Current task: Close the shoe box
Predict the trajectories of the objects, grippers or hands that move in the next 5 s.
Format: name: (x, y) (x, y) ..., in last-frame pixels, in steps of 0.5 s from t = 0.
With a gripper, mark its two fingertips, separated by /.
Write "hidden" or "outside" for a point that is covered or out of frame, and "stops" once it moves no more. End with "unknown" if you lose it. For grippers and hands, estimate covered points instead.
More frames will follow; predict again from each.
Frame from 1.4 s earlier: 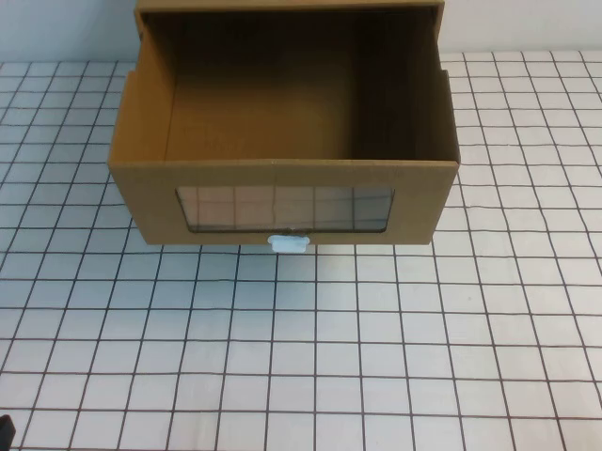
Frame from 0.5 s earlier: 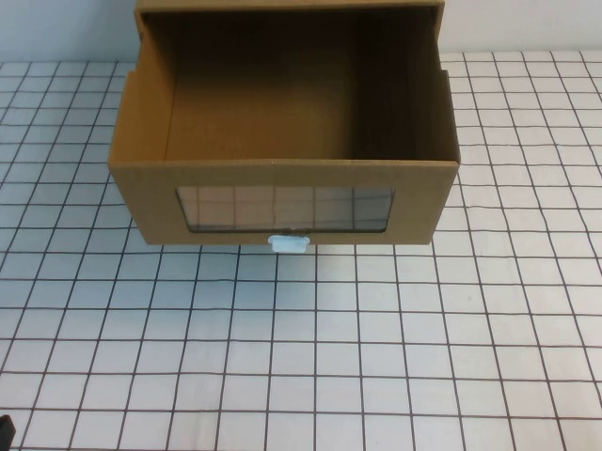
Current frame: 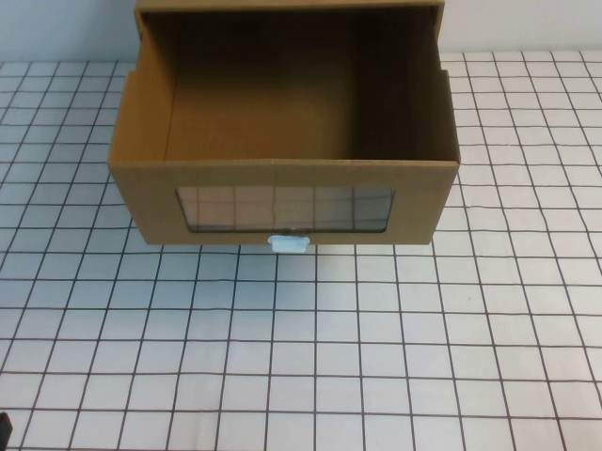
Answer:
brown cardboard shoe box drawer: (285, 136) (285, 136) (285, 136) (285, 136) (285, 136) (285, 136) (288, 138) (293, 141) (296, 121) (296, 96) (295, 75)
left gripper: (0, 415)/(6, 414) outside outside outside outside outside outside outside (239, 3)/(233, 5) (243, 2)/(237, 5) outside
right gripper: outside outside outside outside outside (453, 136)/(453, 153) (283, 341)/(283, 354) (213, 291)/(213, 303) (224, 219)/(223, 230) (230, 162)/(229, 173) (235, 118)/(234, 130)

